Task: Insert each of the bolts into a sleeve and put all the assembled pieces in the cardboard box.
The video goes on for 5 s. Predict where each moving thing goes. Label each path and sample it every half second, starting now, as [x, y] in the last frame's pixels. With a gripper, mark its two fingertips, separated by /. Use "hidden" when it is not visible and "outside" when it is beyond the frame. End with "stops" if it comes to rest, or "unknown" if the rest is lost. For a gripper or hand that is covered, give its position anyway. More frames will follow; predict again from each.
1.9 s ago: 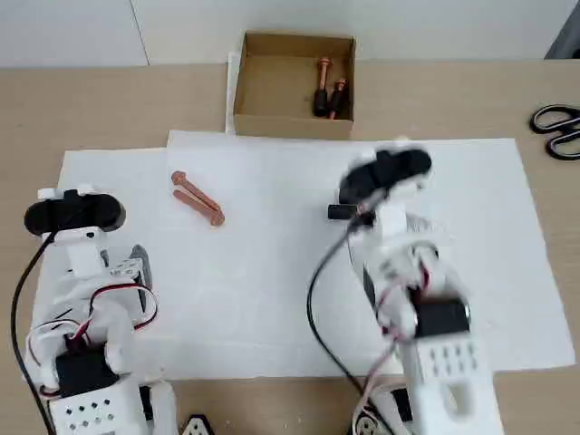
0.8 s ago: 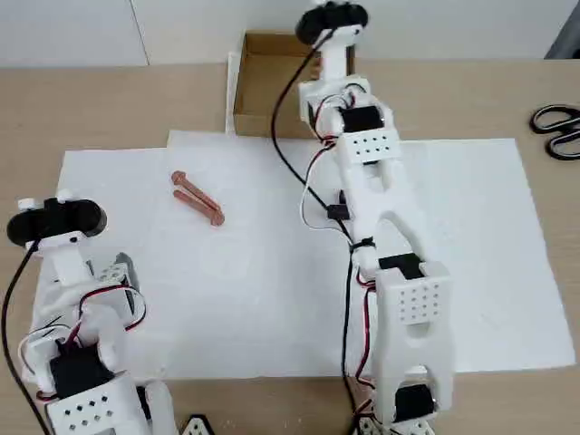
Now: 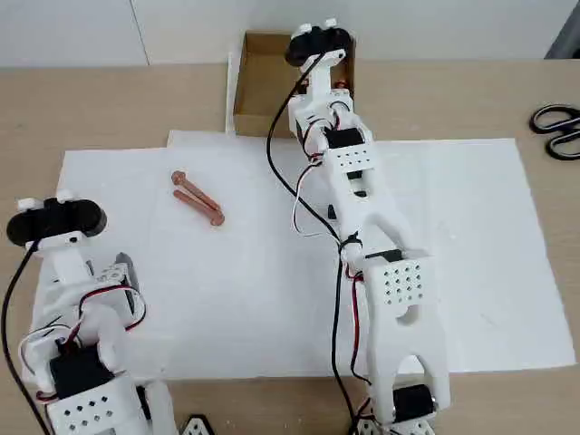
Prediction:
right gripper: [301, 100]/[317, 97] [298, 101]/[314, 98] [297, 100]/[314, 97] [293, 90]/[314, 90] [289, 80]/[315, 82] [285, 71]/[315, 75] [288, 73]/[317, 77] [289, 75]/[318, 79] [292, 88]/[323, 86] [314, 99]/[344, 96] [347, 137]/[374, 131]

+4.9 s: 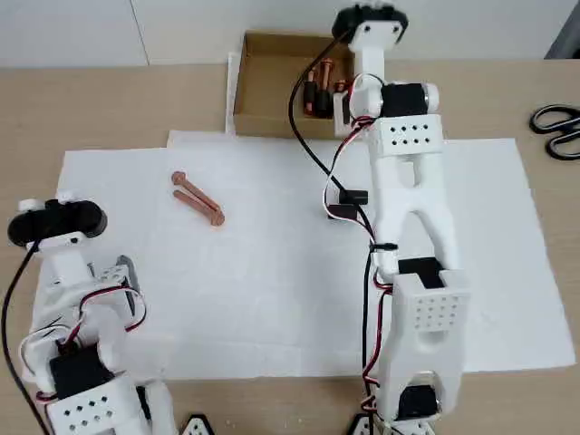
copper bolt: [199, 208] [199, 208] [199, 208] [199, 208] [198, 208] [193, 208] [188, 208] stops
white paper sheet: [292, 254] [292, 254] [292, 254] [292, 254] [291, 254] [286, 255] [281, 256] stops
right gripper: [343, 125]/[373, 123] [365, 187]/[377, 161] [363, 214]/[371, 180] [347, 217]/[359, 186] [333, 221]/[348, 192] [329, 223]/[346, 194] [326, 225]/[344, 197] [319, 220]/[337, 190] [355, 216]/[362, 185] [372, 219]/[377, 188] [369, 218]/[374, 190]

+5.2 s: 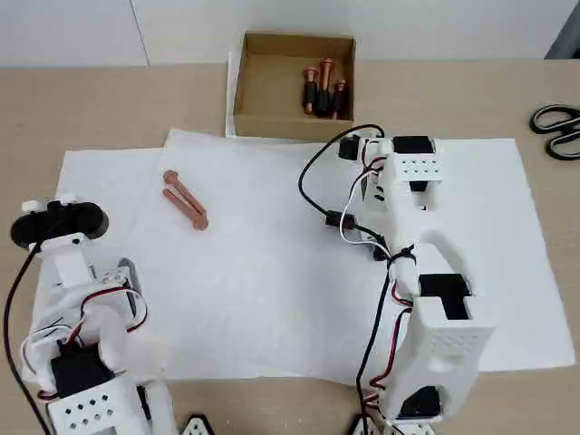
left gripper: [91, 267]/[124, 259] [91, 267]/[124, 259] [91, 267]/[124, 259] [85, 262]/[119, 254] [96, 216]/[128, 203] [151, 196]/[177, 179] [163, 194]/[186, 177] [163, 194]/[184, 177] [165, 194]/[183, 180] [170, 192]/[184, 181] [172, 190]/[183, 182]
right gripper: [368, 217]/[372, 190] [367, 215]/[372, 188] [366, 214]/[370, 193] [367, 209]/[370, 193] stops

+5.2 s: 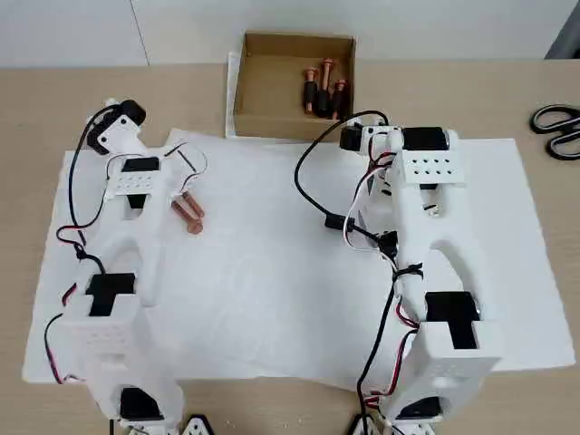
copper bolt: [185, 194] [204, 186] [215, 213] [226, 249] [228, 256] [225, 247] [214, 224] [204, 216] [207, 224] [210, 211] [212, 202]
left gripper: [173, 189]/[183, 182] [193, 174]/[203, 170] [214, 196]/[225, 199] [229, 229]/[239, 234] [231, 236]/[242, 241] [228, 227]/[239, 233] [215, 209]/[227, 214] [201, 209]/[215, 214] [201, 218]/[216, 222] [203, 207]/[219, 208] [203, 198]/[221, 198]
right gripper: [369, 208]/[372, 191] [369, 208]/[372, 191] [369, 208]/[372, 191] [369, 208]/[372, 191] [369, 208]/[372, 191] [370, 204]/[375, 188] [385, 197]/[395, 185] [403, 218]/[421, 214] [397, 252]/[414, 247] [354, 244]/[370, 238] [314, 242]/[331, 234]

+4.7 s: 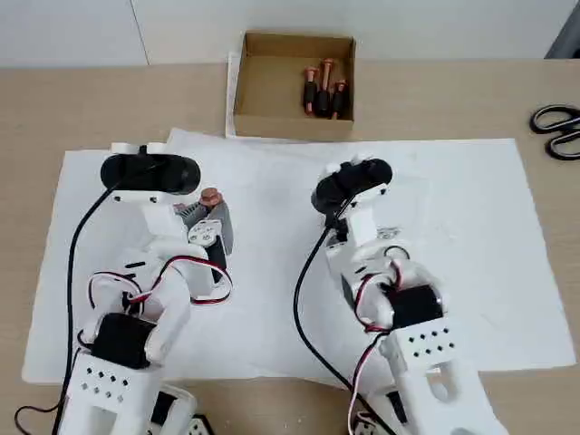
copper bolt: [211, 206] [212, 199] [215, 196] [251, 197] [266, 197] [272, 202] [278, 206] [279, 206] [278, 205] [278, 203] [278, 199]
black sleeve: hidden [309, 237] hidden [293, 247] stops
left gripper: [203, 202]/[220, 203] [203, 195]/[221, 195] [206, 192]/[224, 190] [241, 192]/[260, 193] [256, 191]/[275, 191] [262, 198]/[282, 198] [268, 201]/[288, 202] [269, 202]/[289, 203] [268, 200]/[288, 201] [268, 198]/[288, 199] [267, 195]/[288, 196]
right gripper: [334, 241]/[351, 235] [301, 243]/[317, 234] [291, 250]/[307, 241] [283, 251]/[303, 240] stops

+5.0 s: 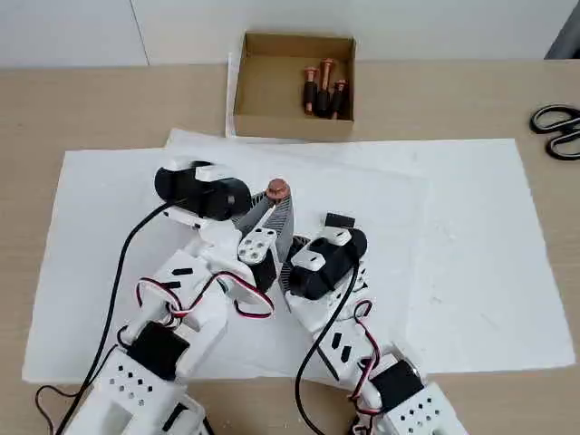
copper bolt: [278, 199] [278, 199] [278, 202] [280, 206] [281, 215] [281, 226] [281, 234] [284, 238] [288, 246] hidden hidden
left gripper: [267, 195]/[288, 196] [267, 195]/[288, 196] [268, 198]/[288, 198] [270, 202]/[289, 204] [271, 212]/[290, 214] [271, 223]/[290, 226] [271, 232]/[290, 236] [270, 233]/[291, 241] [259, 237]/[292, 251] [211, 227]/[251, 233] [148, 224]/[188, 217]
right gripper: [283, 252]/[303, 238] [283, 252]/[303, 238] [283, 252]/[303, 238] [282, 253]/[302, 239] [281, 253]/[301, 240] [281, 254]/[301, 241] [280, 254]/[300, 241] [281, 253]/[301, 239] [281, 253]/[302, 239] [309, 250]/[328, 239] [350, 234]/[369, 226]

